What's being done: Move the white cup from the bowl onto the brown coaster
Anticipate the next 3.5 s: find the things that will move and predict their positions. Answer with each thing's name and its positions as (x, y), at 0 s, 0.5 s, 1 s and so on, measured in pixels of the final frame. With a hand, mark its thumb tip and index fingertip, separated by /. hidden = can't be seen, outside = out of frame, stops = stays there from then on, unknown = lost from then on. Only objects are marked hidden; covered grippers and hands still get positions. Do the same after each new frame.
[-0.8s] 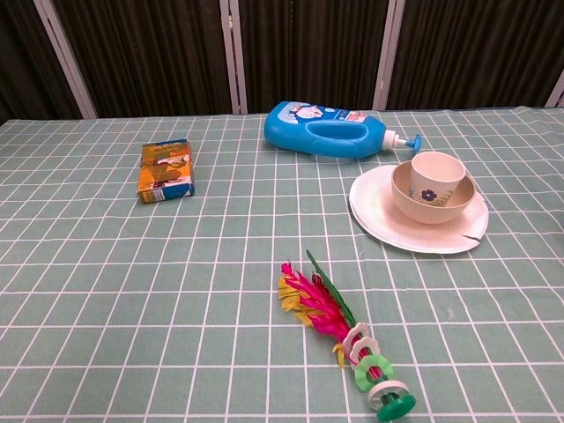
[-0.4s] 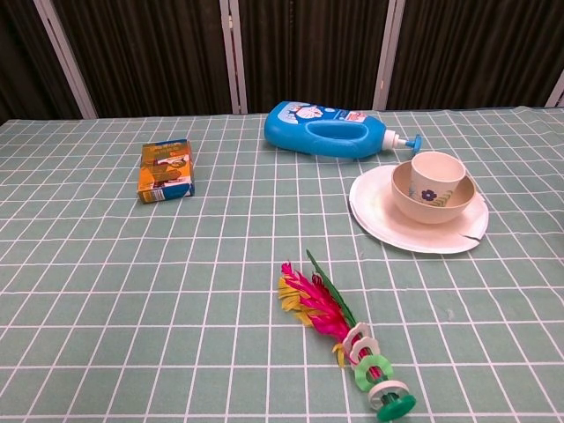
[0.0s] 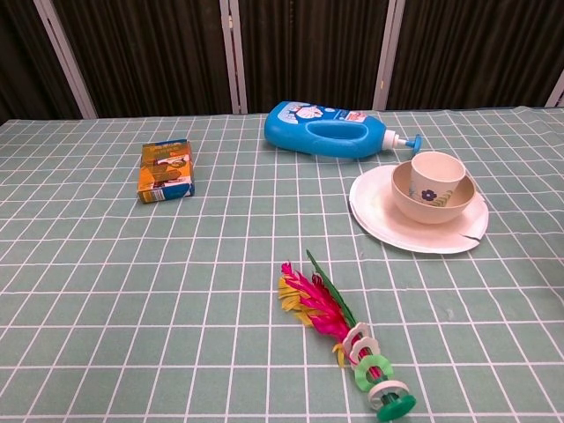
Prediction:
white cup with flower pattern: (434, 182) (434, 182) (434, 182) (438, 181) (453, 161) hidden hidden hidden
robot hand: outside (486, 188)/(471, 152) (463, 190)/(456, 166) (450, 192)/(450, 177) (462, 173)/(464, 160) outside outside outside

